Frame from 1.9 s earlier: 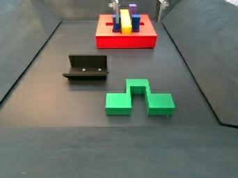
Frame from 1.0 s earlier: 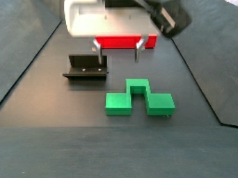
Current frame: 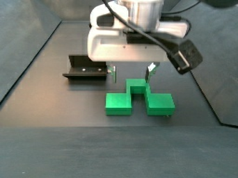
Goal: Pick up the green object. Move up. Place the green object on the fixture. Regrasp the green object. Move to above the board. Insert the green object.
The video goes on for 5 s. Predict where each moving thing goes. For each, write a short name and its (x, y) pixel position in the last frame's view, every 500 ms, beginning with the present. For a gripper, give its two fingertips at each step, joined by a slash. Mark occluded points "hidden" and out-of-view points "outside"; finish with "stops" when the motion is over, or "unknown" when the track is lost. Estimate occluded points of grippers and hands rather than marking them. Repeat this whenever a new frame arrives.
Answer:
green arch-shaped block: (139, 99) (139, 98) (139, 98) (139, 99) (139, 99) (141, 99) (141, 99) (141, 98) (141, 97) (143, 90) (147, 87)
gripper: (115, 80)/(144, 81) (117, 79)/(146, 81) (123, 78)/(152, 81) (125, 83)/(154, 87) (125, 85)/(153, 88) (126, 85)/(154, 89) (134, 85)/(146, 87) (132, 84)/(145, 86) (133, 85)/(146, 86) (134, 73)/(147, 74) (138, 75)/(151, 77)

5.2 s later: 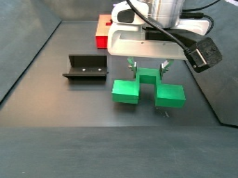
green arch-shaped block: (148, 89) (131, 68) (113, 47) (96, 26) (81, 24) (77, 35) (77, 48) (80, 52) (82, 57) (84, 61) (84, 61)
gripper: (139, 76)/(152, 77) (131, 66)/(145, 67) (109, 37)/(124, 37) (90, 14)/(106, 15) (79, 6)/(95, 9) (73, 19)/(88, 21) (72, 32)/(85, 33) (77, 43)/(89, 44) (78, 46)/(90, 47) (68, 39)/(96, 42) (62, 21)/(93, 23)

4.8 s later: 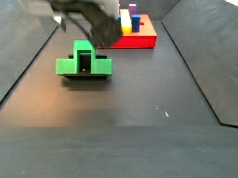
gripper: (63, 27)/(93, 30) (68, 21)/(97, 22) (70, 24)/(98, 26) (65, 21)/(93, 24) (57, 17)/(87, 21) (55, 13)/(85, 16) (68, 18)/(96, 18) (67, 25)/(95, 25) (75, 33)/(102, 32) (73, 36)/(99, 35) (71, 40)/(97, 39)

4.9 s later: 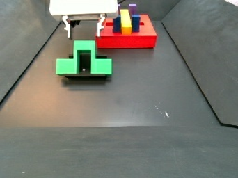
green arch-shaped block: (84, 61) (83, 61) (82, 61) (81, 61) (81, 60) (82, 59) (81, 51) (80, 41) (78, 32) hidden hidden
gripper: (71, 39)/(97, 38) (71, 44)/(97, 43) (67, 51)/(93, 50) (69, 53)/(95, 52) (69, 55)/(95, 53) (76, 54)/(88, 53) (79, 54)/(91, 53) (79, 53)/(90, 52) (72, 25)/(86, 24) outside outside

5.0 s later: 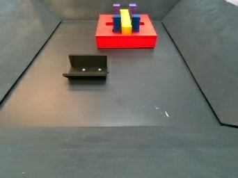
green arch-shaped block: hidden hidden hidden hidden hidden (117, 0) (119, 3) (125, 6) (127, 9) (127, 12) (126, 14)
gripper: outside outside outside outside outside outside outside outside (119, 3)/(128, 3) (119, 6)/(128, 6) (121, 6)/(130, 6)

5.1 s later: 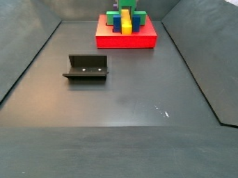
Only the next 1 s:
green arch-shaped block: (126, 14) (126, 14) (125, 19)
gripper: (121, 6)/(130, 6) (121, 7)/(130, 7) (119, 14)/(128, 13)

